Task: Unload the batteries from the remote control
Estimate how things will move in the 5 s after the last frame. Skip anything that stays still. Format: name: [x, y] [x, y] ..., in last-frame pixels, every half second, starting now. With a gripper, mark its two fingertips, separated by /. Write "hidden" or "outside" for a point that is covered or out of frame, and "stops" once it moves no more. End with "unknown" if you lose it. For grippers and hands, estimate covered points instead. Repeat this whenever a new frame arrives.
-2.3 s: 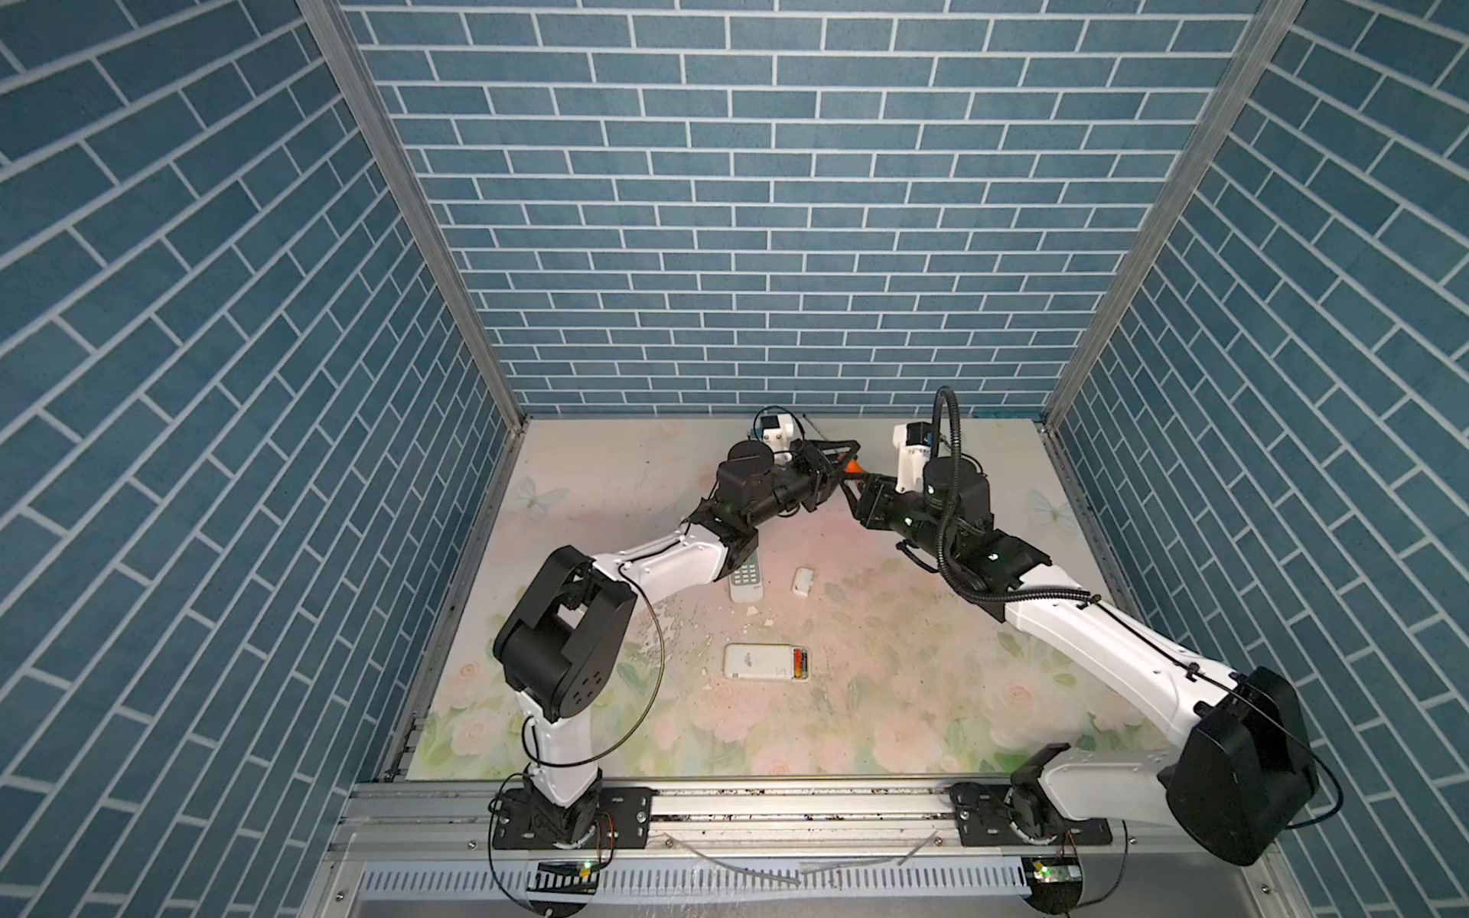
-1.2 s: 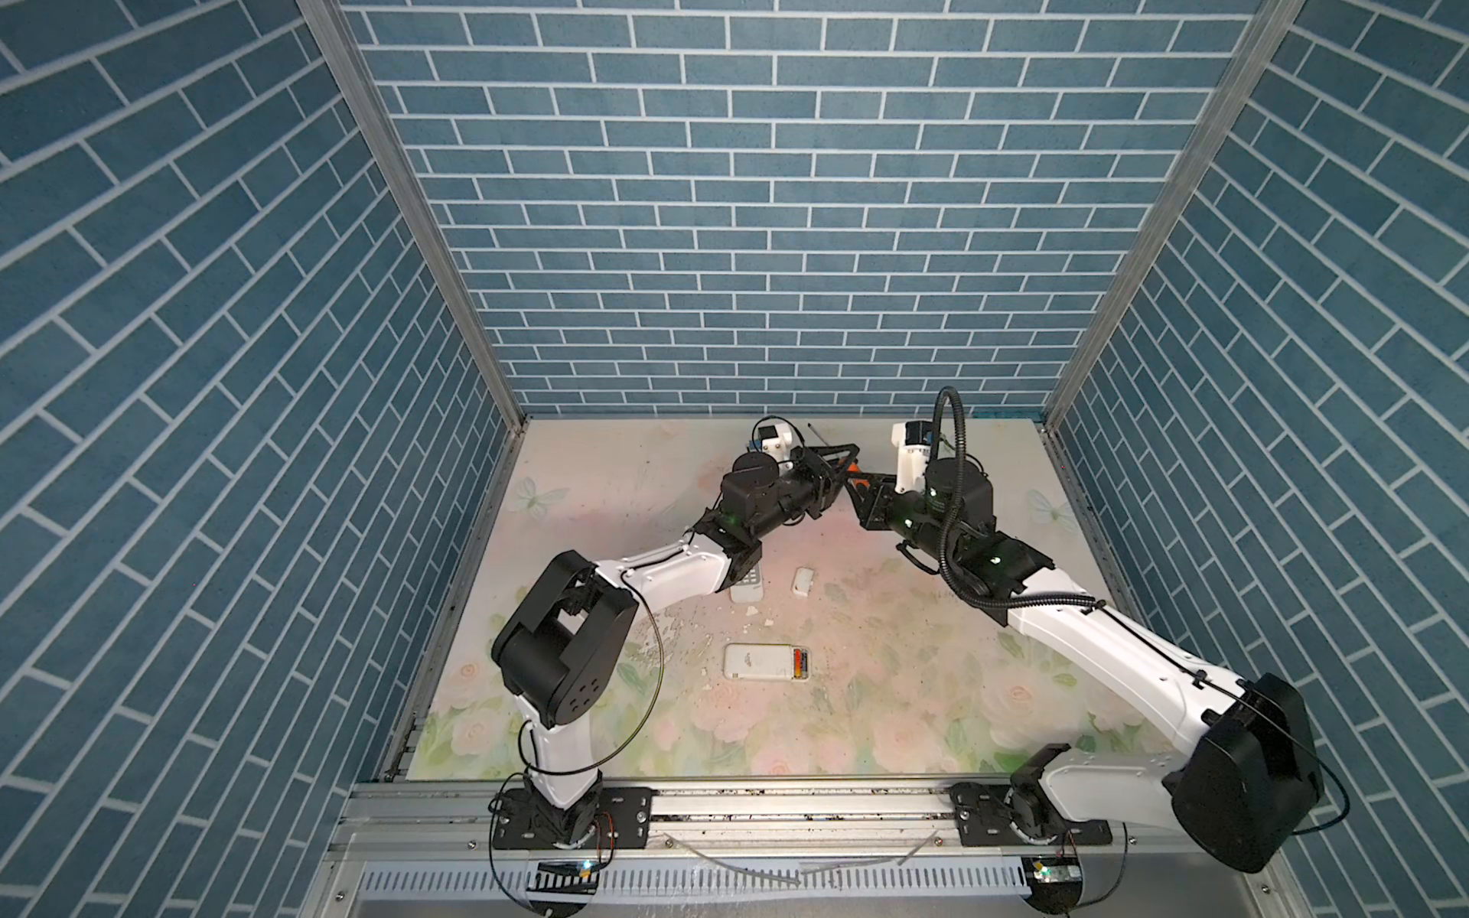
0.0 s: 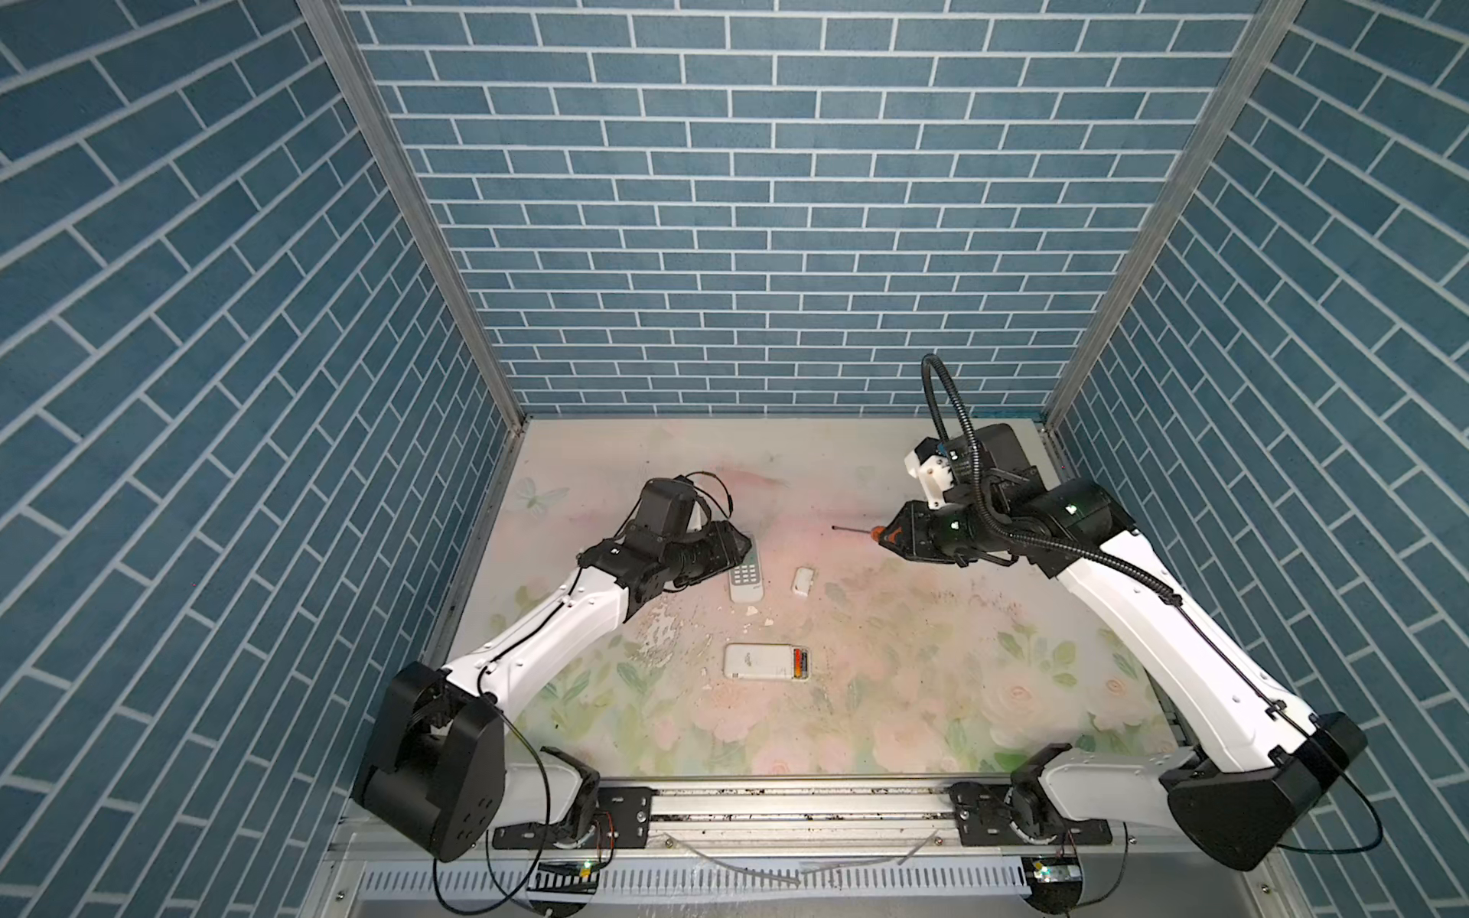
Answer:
orange-handled screwdriver: [881, 532] [887, 599] [883, 629] [885, 632] [886, 631] [883, 634] [877, 627] [866, 609] stops
robot's left gripper: [724, 555]/[749, 544] [721, 618]/[750, 612] [724, 627]/[752, 624] [738, 632]/[763, 630] [738, 669]/[764, 666] [736, 680]/[770, 678] [746, 683]/[781, 693] [752, 681]/[783, 692] [764, 672]/[796, 685] stops
robot's right gripper: [883, 539]/[895, 541] [891, 601]/[905, 603] [883, 633]/[896, 637] [885, 632]/[899, 637] [886, 633]/[900, 637] [882, 636]/[895, 640] [875, 630]/[889, 634] [856, 606]/[868, 613] stops

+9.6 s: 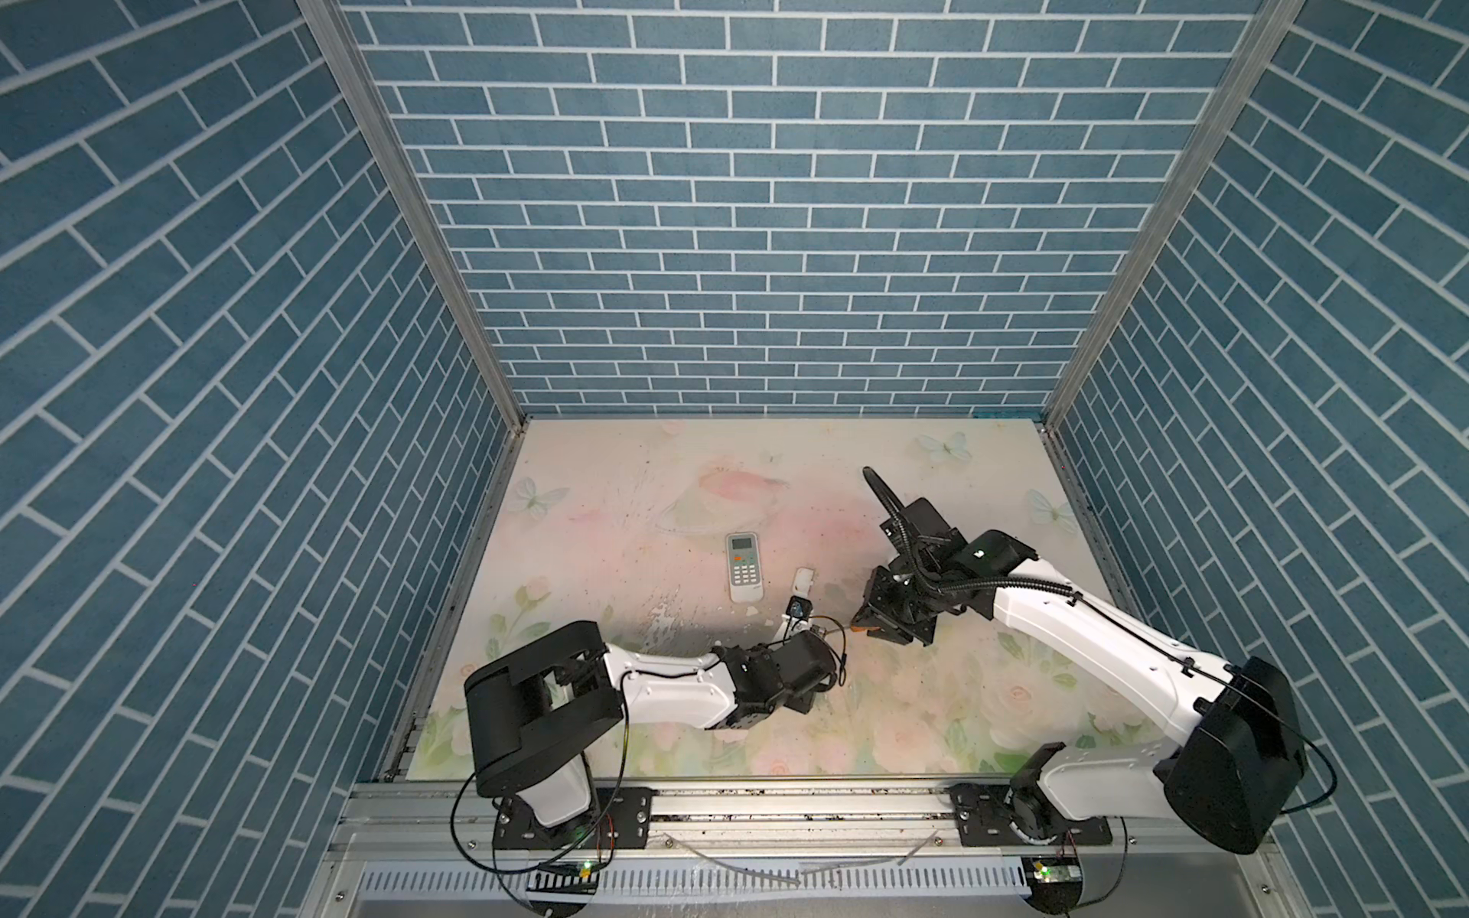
orange-handled screwdriver: [868, 624] [868, 623] [863, 619] [847, 601] [858, 577] [891, 555] [916, 569] [916, 592] [906, 610] [897, 617] [894, 611]
orange and black battery: [819, 629] [819, 629] [819, 629] [797, 618] [780, 606] [776, 599] [778, 604] hidden hidden hidden hidden
orange and black battery: hidden hidden hidden [819, 631] hidden hidden hidden [847, 652] stops
robot's right gripper: [853, 622]/[865, 630] [853, 620]/[865, 628] [853, 620]/[865, 628] [834, 591]/[845, 599] [849, 576]/[861, 583] [891, 555]/[904, 559] [921, 569]/[934, 571] [923, 591]/[934, 593] [905, 615]/[917, 616] [902, 615]/[912, 616] [899, 605]/[908, 606]

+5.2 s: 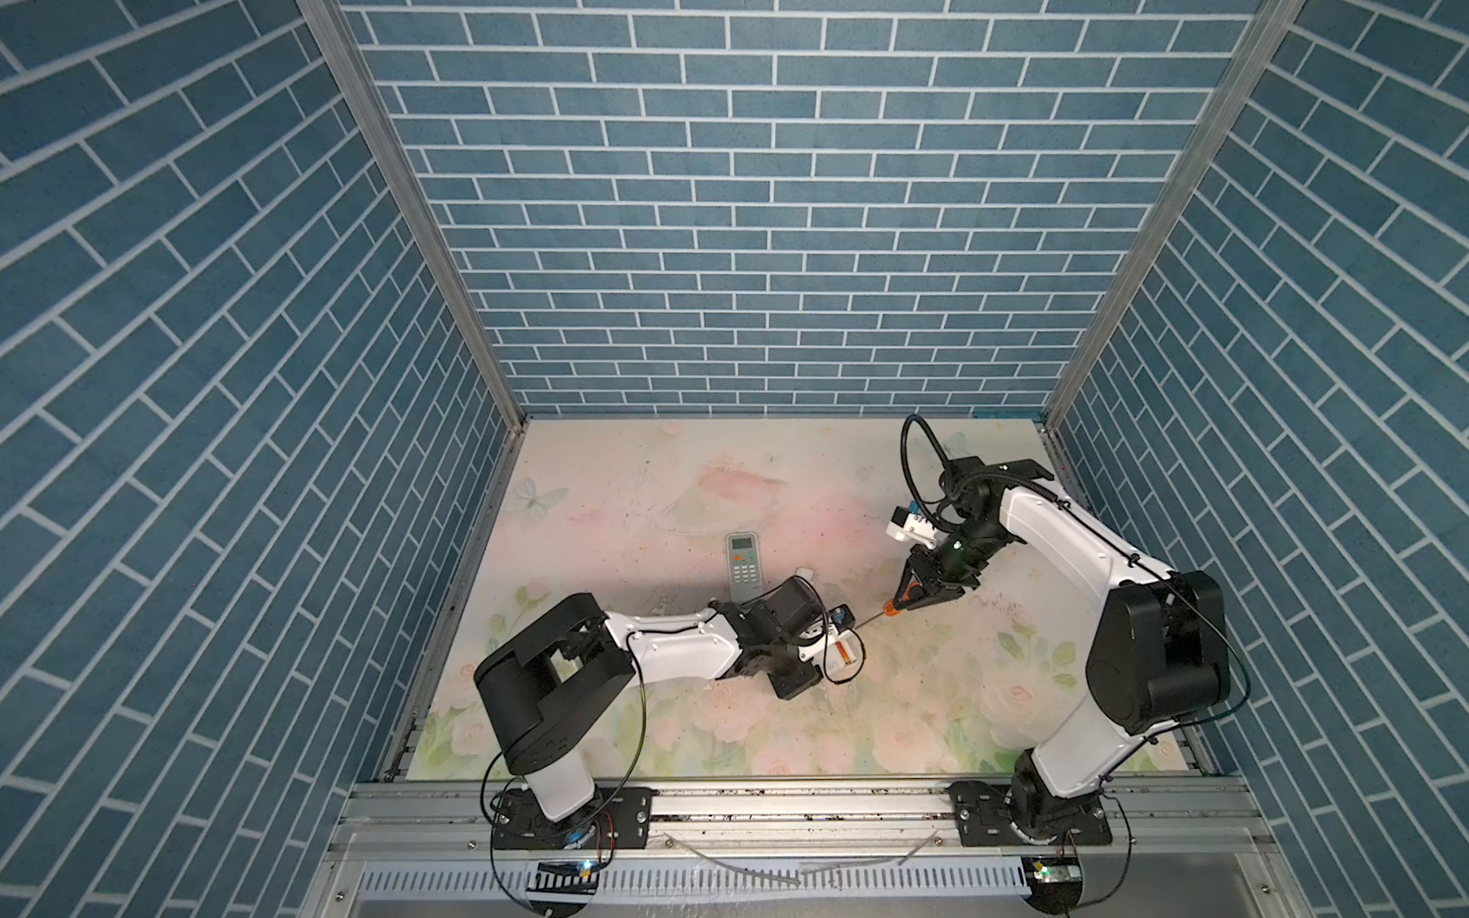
orange-handled screwdriver: [893, 608] [896, 617] [897, 621] [897, 624] [897, 624] [895, 624] [891, 619] [888, 603] [900, 588] [925, 558] [942, 558]
orange and black battery: [842, 652] [842, 652] [841, 650] [838, 646] [838, 644] [838, 642] [839, 631] [841, 599] [838, 585] stops
robot's left gripper: [800, 650]/[815, 679] [799, 649]/[814, 678] [798, 649]/[813, 677] [797, 647]/[811, 675] [797, 645]/[809, 674] [797, 645]/[809, 673] [796, 644]/[809, 673] [797, 643]/[811, 671] [794, 642]/[811, 668] [794, 637]/[817, 662] [782, 625]/[825, 660]
robot's right gripper: [897, 607]/[906, 607] [899, 614]/[908, 614] [902, 622]/[910, 621] [899, 625]/[907, 625] [898, 625]/[906, 626] [895, 623]/[902, 625] [892, 621]/[900, 622] [886, 608]/[893, 607] [907, 590]/[915, 589] [928, 560]/[939, 560] [942, 559]/[954, 559]

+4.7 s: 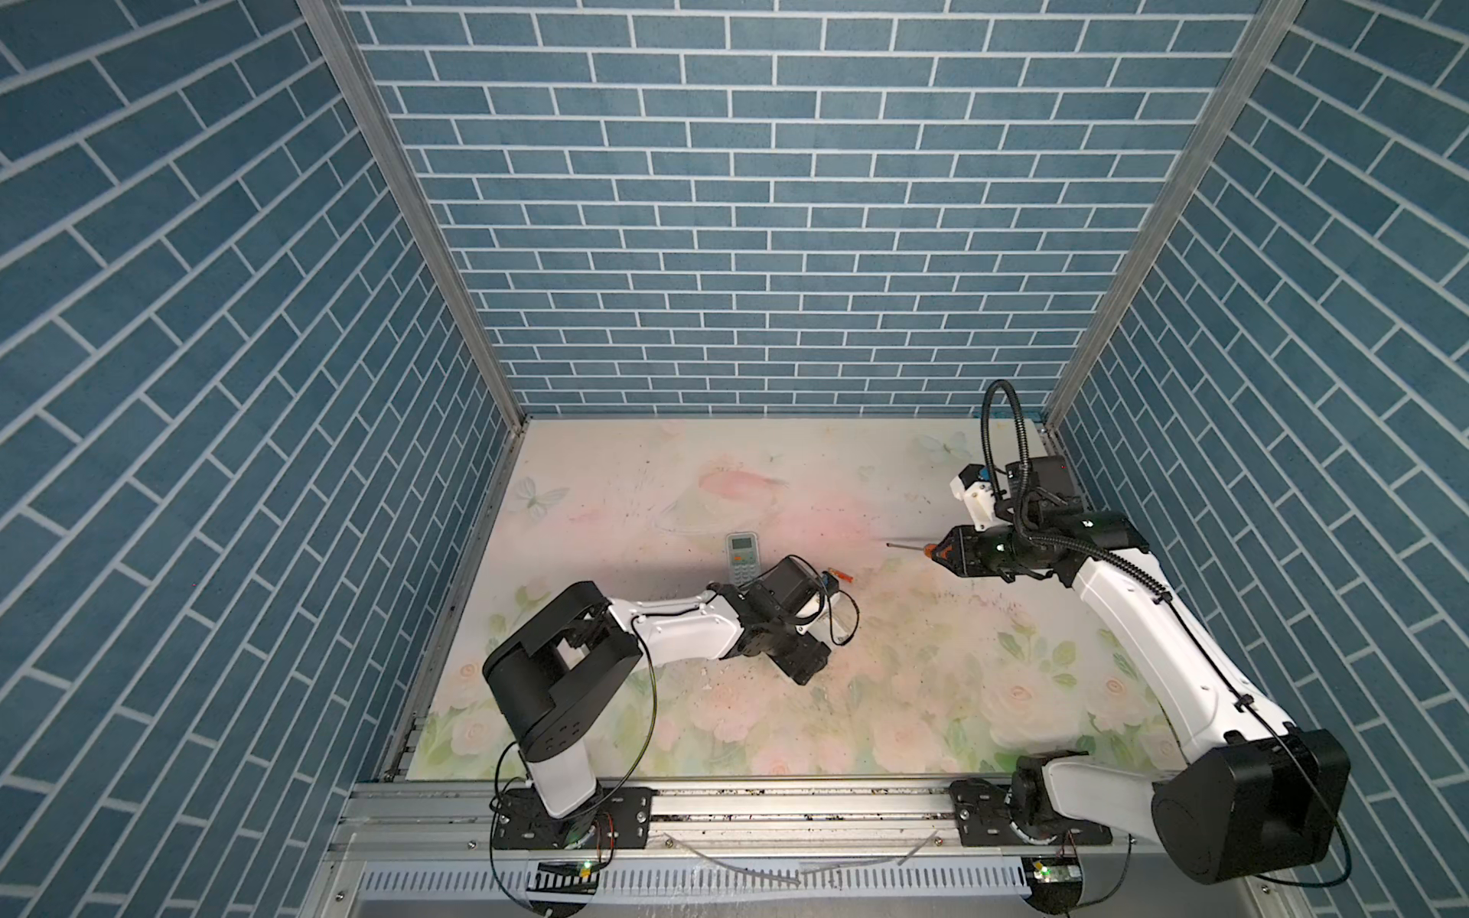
orange-handled screwdriver: [934, 551] [948, 562] [930, 572] [924, 579] [917, 601] [914, 612] stops
robot's left gripper: [791, 633]/[823, 664] [773, 602]/[823, 630] [709, 563]/[760, 558] [698, 566]/[750, 562] [690, 561]/[743, 557] [681, 571]/[738, 566] [692, 564]/[749, 565] [721, 557]/[771, 561] [720, 564]/[761, 565] [727, 563]/[757, 563] [716, 565]/[747, 563]
robot's right gripper: [935, 555]/[946, 555] [942, 568]/[955, 569] [921, 576]/[934, 575] [915, 585]/[928, 586] [917, 626]/[935, 628] [913, 627]/[938, 631] [917, 587]/[946, 590] [922, 570]/[953, 571] [919, 570]/[950, 570] [920, 569]/[950, 569] [903, 568]/[926, 567]

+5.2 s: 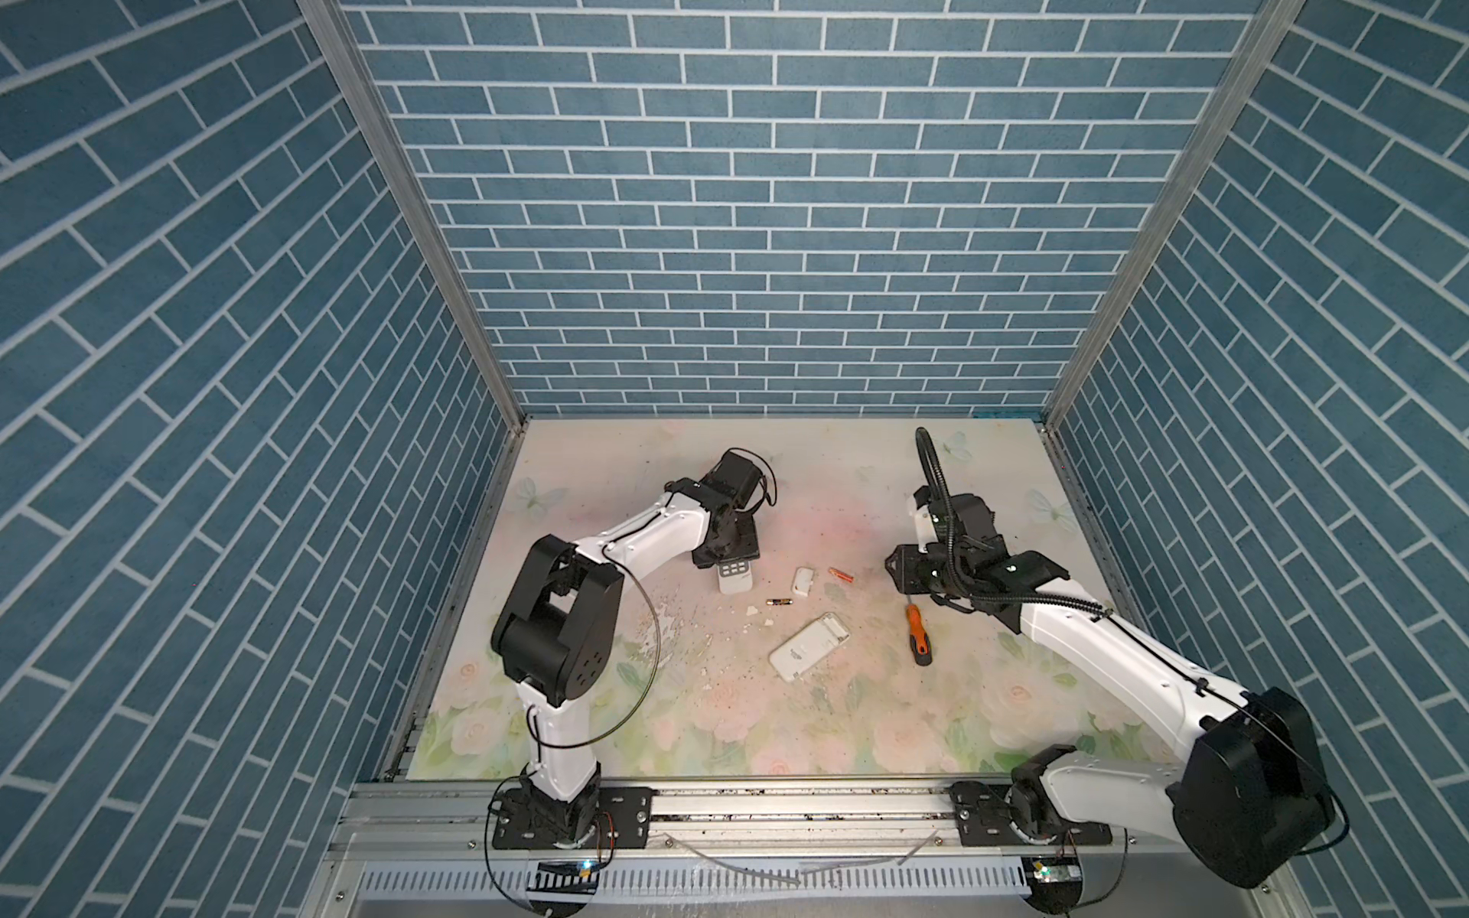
slim remote with screen and buttons: [734, 558] [758, 529] [766, 523] [767, 520] [765, 517] [764, 513] [777, 516] [776, 530] [759, 538] [747, 536] [746, 538]
robot's left gripper: [718, 555]/[748, 549] [747, 524]/[772, 508] [756, 517]/[778, 500] [756, 512]/[777, 494] [755, 512]/[776, 494] [750, 511]/[774, 491] [710, 516]/[744, 487] [703, 514]/[727, 480] [724, 535]/[743, 497] [739, 535]/[751, 509] [745, 534]/[752, 517]
robot's right gripper: [885, 564]/[904, 564] [806, 549]/[821, 548] [780, 524]/[794, 522] [773, 535]/[786, 534] [771, 531]/[778, 530] [768, 528]/[775, 527] [781, 536]/[787, 534] [799, 565]/[805, 559] [781, 557]/[786, 550] stops

